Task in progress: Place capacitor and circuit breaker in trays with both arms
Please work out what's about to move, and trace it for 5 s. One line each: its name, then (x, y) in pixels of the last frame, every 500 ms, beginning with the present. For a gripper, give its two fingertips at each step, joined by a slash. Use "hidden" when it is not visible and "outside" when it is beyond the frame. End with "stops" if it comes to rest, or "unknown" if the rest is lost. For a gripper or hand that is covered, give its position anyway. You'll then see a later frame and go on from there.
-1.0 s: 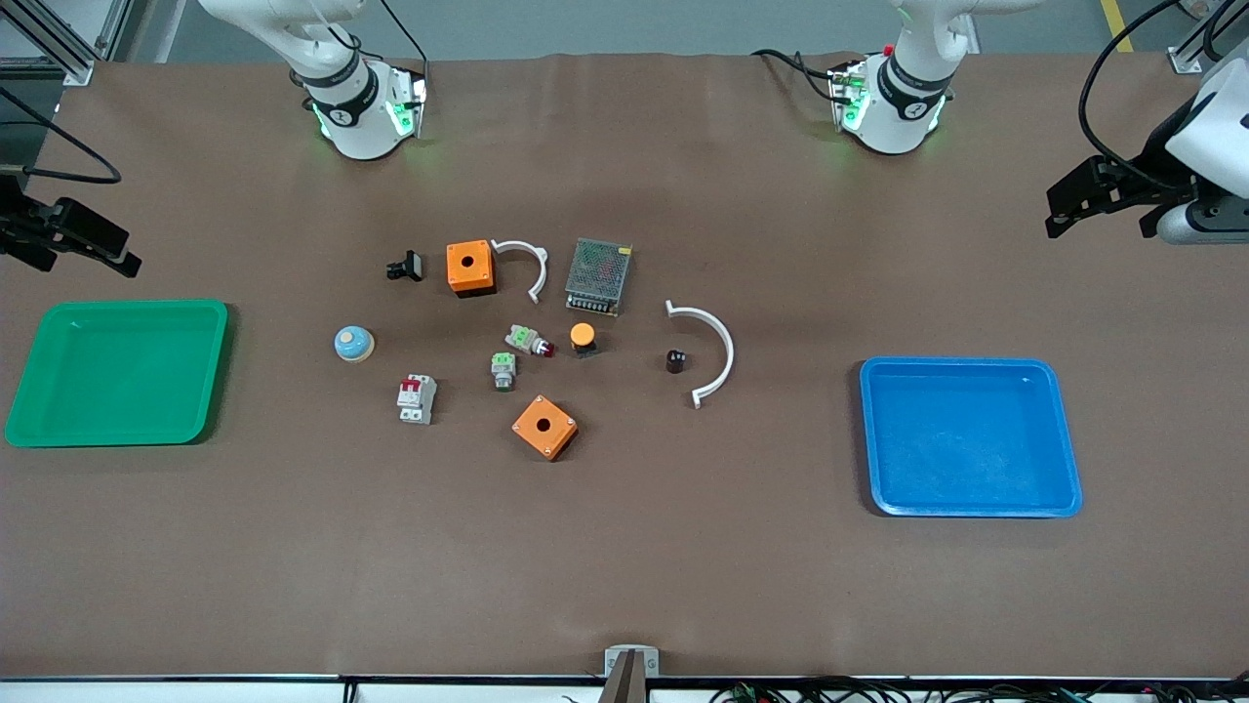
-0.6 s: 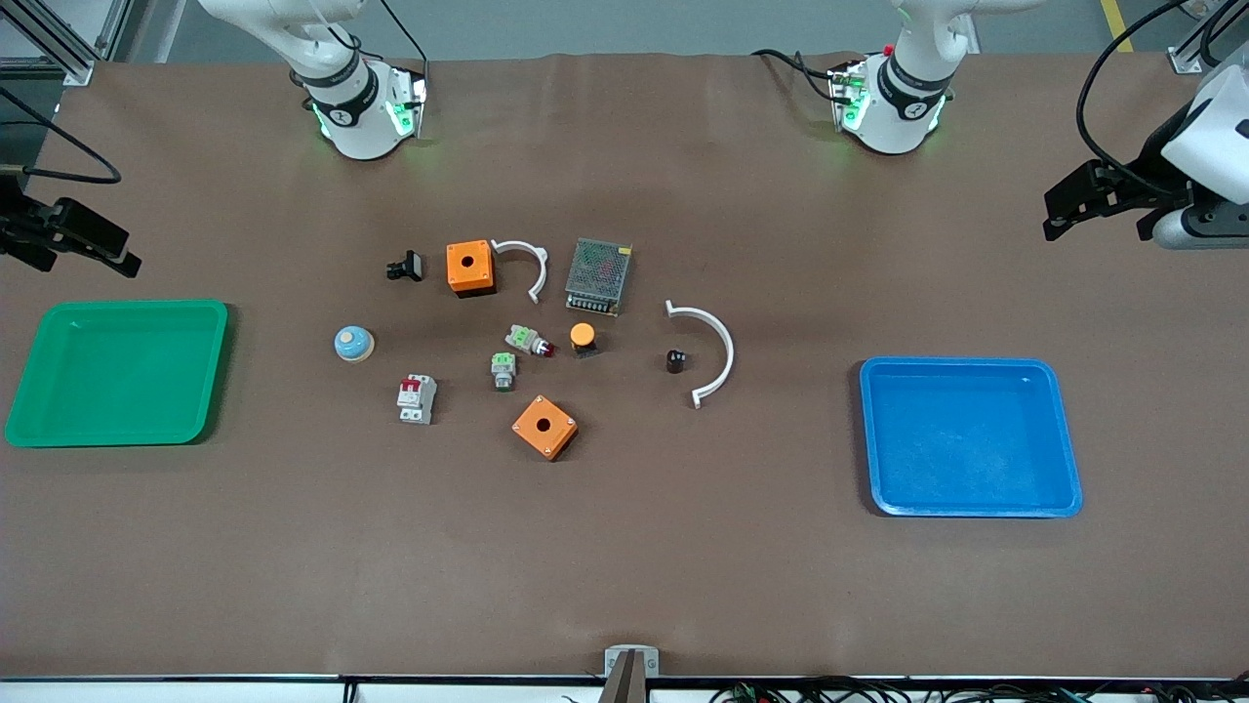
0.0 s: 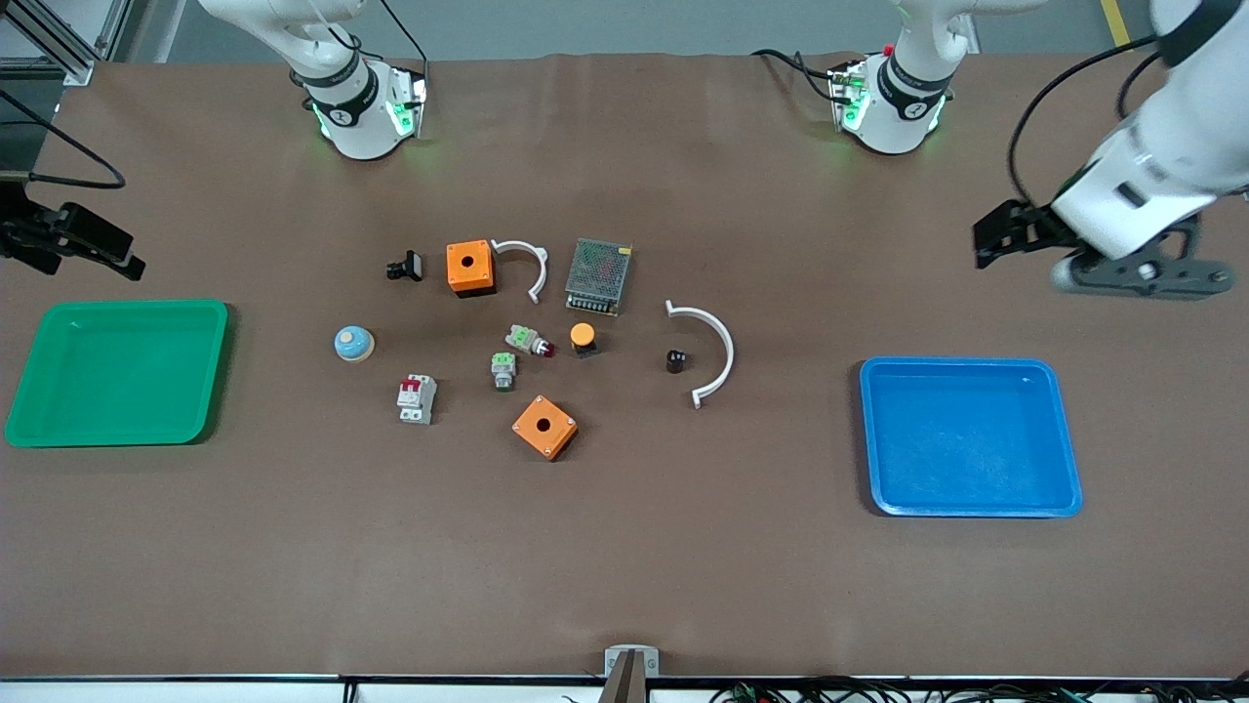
white circuit breaker with red switch: (416, 398) (416, 398) (416, 398) (416, 398) (416, 398) (416, 398) (416, 398) (407, 404) (244, 374) (111, 362) (111, 369)
small black capacitor: (675, 361) (675, 361) hidden hidden hidden hidden hidden hidden (804, 411) (914, 428) (962, 429)
robot's left gripper: (984, 262)/(1066, 267) (828, 315)/(900, 311) (725, 345)/(785, 329) (661, 361)/(710, 342) (660, 363)/(700, 347) (662, 363)/(689, 352) (668, 365)/(685, 358) (691, 390)/(709, 381) (811, 421)/(830, 413) (927, 433)/(947, 425) (979, 434)/(997, 430)
robot's right gripper: (61, 268)/(138, 273) (142, 314)/(211, 317) (249, 360)/(314, 356) (345, 369)/(406, 366) (376, 388)/(430, 388) (385, 393)/(436, 392) (398, 395)/(431, 395) (395, 398)/(417, 398) (213, 369)/(239, 369) (49, 357)/(75, 356) (63, 369)/(86, 368)

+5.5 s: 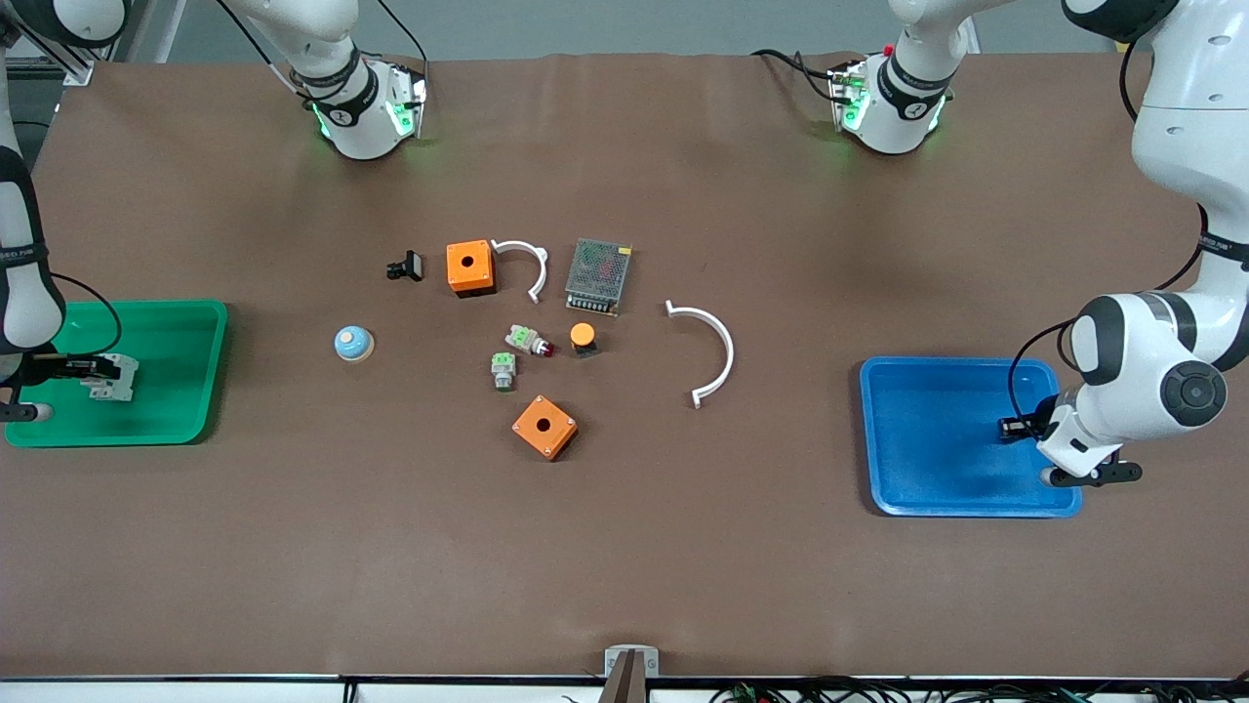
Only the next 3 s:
robot's left gripper: (1005, 432)/(1024, 430) (1000, 443)/(1048, 439) (1070, 414)/(1144, 410) (1097, 312)/(1182, 308) (1058, 234)/(1143, 232) (1039, 205)/(1122, 206) (1033, 206)/(1118, 206)
robot's right gripper: (93, 375)/(115, 374) (84, 375)/(122, 374) outside/(54, 326) (49, 269)/(119, 271) (111, 287)/(183, 288) (63, 290)/(142, 292) (53, 290)/(132, 292)

